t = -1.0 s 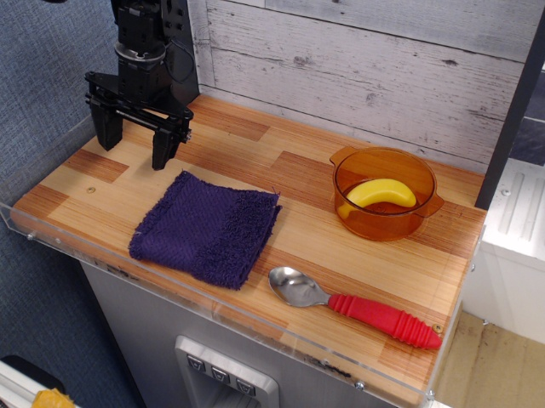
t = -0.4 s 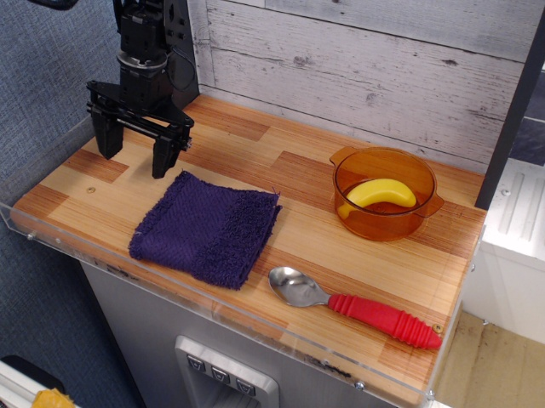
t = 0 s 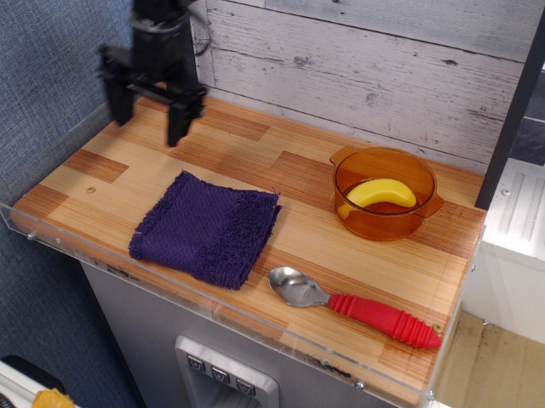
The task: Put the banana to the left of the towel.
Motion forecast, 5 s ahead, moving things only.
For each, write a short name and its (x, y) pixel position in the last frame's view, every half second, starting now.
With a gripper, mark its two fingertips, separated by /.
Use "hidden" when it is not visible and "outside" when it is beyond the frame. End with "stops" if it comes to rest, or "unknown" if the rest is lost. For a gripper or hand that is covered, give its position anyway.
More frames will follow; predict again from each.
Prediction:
yellow toy banana: (377, 194) (377, 194) (377, 194) (377, 194) (377, 194) (377, 194) (378, 194) (379, 195) (380, 201) (380, 167) (349, 121)
black robot gripper: (122, 122)/(173, 145) (240, 98)/(285, 130) (342, 108)/(381, 145) (358, 128)/(389, 166) (373, 146)/(400, 187) (375, 168)/(400, 208) (374, 179)/(399, 217) (372, 189)/(395, 223) (373, 195)/(388, 219) (373, 162)/(390, 186) (336, 118)/(356, 139)

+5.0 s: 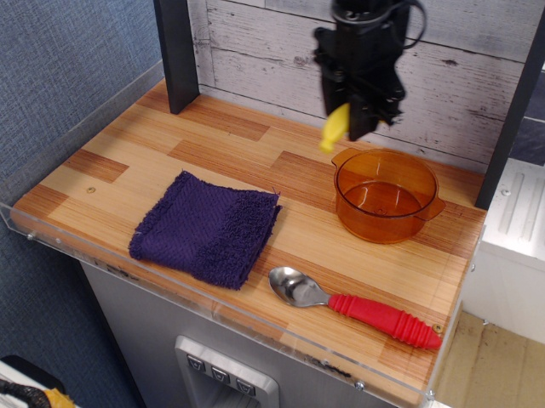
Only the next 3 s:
yellow toy banana: (349, 121) (255, 118) (168, 150) (118, 190) (89, 207) (90, 211) (90, 212)
black robot gripper: (336, 118)/(356, 139) (240, 119)/(263, 135) (153, 151)/(181, 167) (104, 192)/(132, 205) (72, 210)/(110, 219) (57, 208)/(112, 222) (44, 167)/(103, 184)

